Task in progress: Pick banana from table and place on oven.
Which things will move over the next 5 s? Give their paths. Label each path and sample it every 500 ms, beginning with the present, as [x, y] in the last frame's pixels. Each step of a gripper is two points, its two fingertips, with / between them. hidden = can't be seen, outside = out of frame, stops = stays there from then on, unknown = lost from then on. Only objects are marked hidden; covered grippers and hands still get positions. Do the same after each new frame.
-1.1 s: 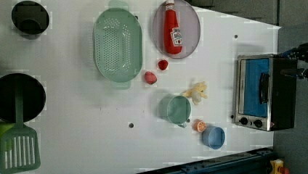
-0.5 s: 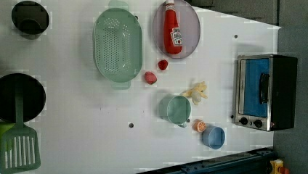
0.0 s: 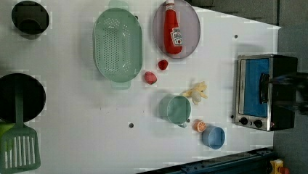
peeled toy banana: [196, 92] [196, 92] [196, 92] [196, 92] [196, 90] [204, 88] [247, 86] [296, 71] [300, 85] [291, 96] [289, 97]
black robot gripper: [266, 82]/[274, 103] [217, 88]/[229, 104] [200, 85]/[212, 100] [191, 90]/[201, 101] [190, 93]/[196, 98] [199, 91]/[205, 97] [229, 93]/[236, 100] outside [300, 88]/[306, 96] [291, 96]/[295, 102] [295, 89]/[302, 104]

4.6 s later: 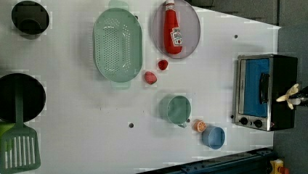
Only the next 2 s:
black robot gripper: [289, 97]/[294, 103] [296, 88]/[303, 104] outside [292, 72]/[307, 91] [277, 73]/[292, 95]

